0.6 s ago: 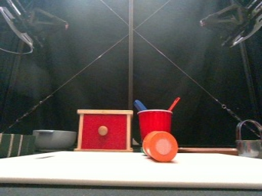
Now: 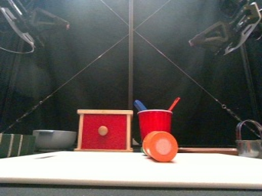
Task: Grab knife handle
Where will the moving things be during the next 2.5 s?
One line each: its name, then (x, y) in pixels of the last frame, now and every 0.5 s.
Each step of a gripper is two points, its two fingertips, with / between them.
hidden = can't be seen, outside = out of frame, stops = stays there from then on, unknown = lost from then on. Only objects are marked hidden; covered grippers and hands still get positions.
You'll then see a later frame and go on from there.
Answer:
left gripper: (68, 28)/(68, 25) (68, 27)/(68, 24) (68, 28)/(68, 25) (69, 30)/(69, 27) (70, 44)/(71, 41) (72, 53)/(73, 50)
right gripper: (191, 45)/(190, 42) (190, 47)/(189, 44) (185, 47)/(184, 44) (189, 79)/(188, 77) (189, 97)/(183, 92) (185, 107)/(173, 97)

